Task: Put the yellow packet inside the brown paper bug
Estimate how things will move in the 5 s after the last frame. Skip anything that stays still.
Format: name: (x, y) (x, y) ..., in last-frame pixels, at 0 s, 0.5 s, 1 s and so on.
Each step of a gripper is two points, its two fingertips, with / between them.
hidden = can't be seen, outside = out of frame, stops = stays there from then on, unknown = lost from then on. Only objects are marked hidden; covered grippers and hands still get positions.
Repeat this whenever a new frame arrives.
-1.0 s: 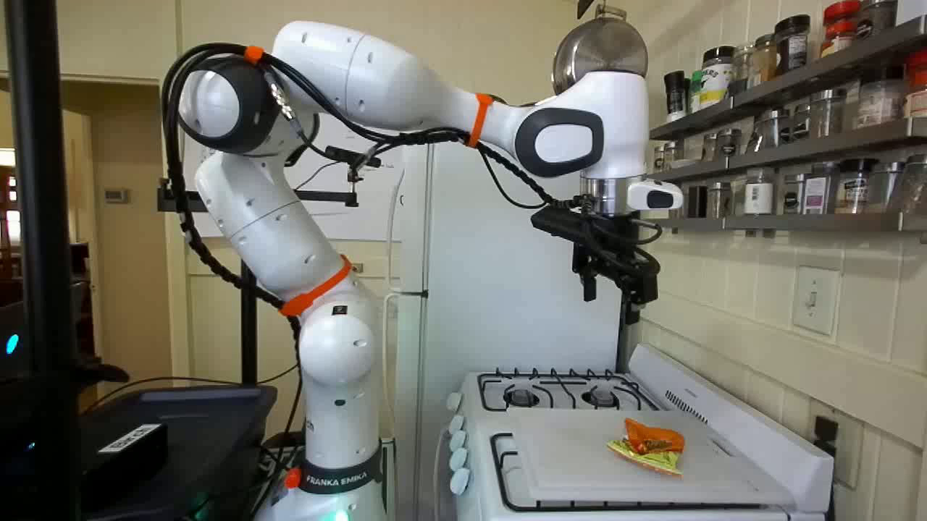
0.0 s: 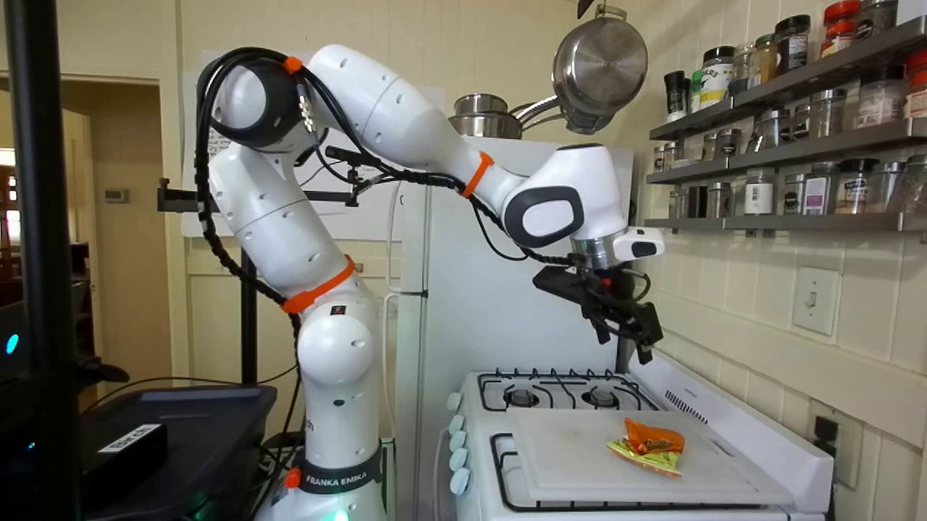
yellow and orange packet: (647, 447) (647, 447) (647, 447) (647, 447) (647, 447) (647, 447) (647, 447) (647, 447) (647, 447) (650, 442) (685, 447)
gripper: (645, 361)/(606, 344) (641, 386)/(605, 366) (647, 415)/(615, 394) (642, 429)/(614, 407) (643, 429)/(614, 406) (643, 429)/(615, 406) (641, 433)/(614, 409) (645, 434)/(619, 409) (647, 439)/(622, 414) (648, 440)/(631, 424) (673, 431)/(672, 431)

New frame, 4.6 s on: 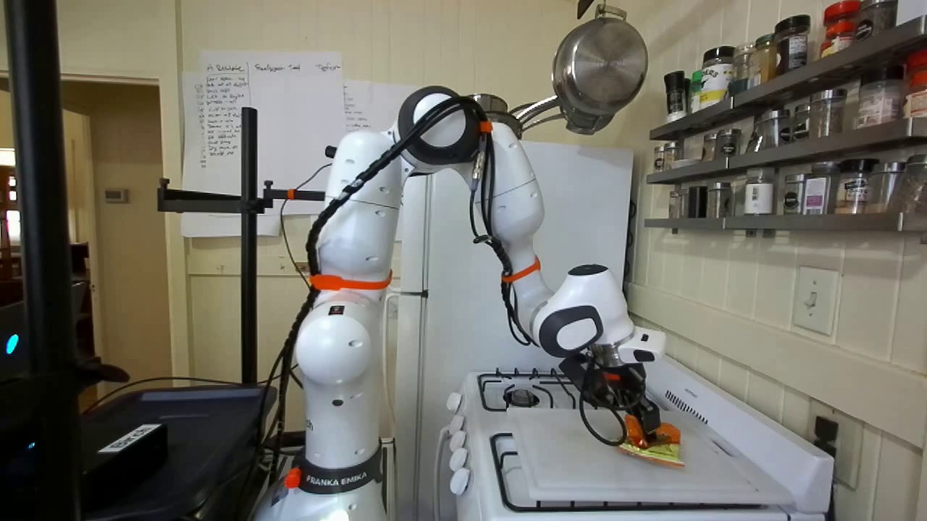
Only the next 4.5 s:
yellow and orange packet: (650, 441) (694, 448) (737, 454) (766, 459) hidden hidden hidden hidden hidden hidden
gripper: (651, 439)/(637, 426) (680, 430)/(680, 430) (727, 421)/(726, 421) (786, 482)/(786, 481) outside outside outside outside outside outside

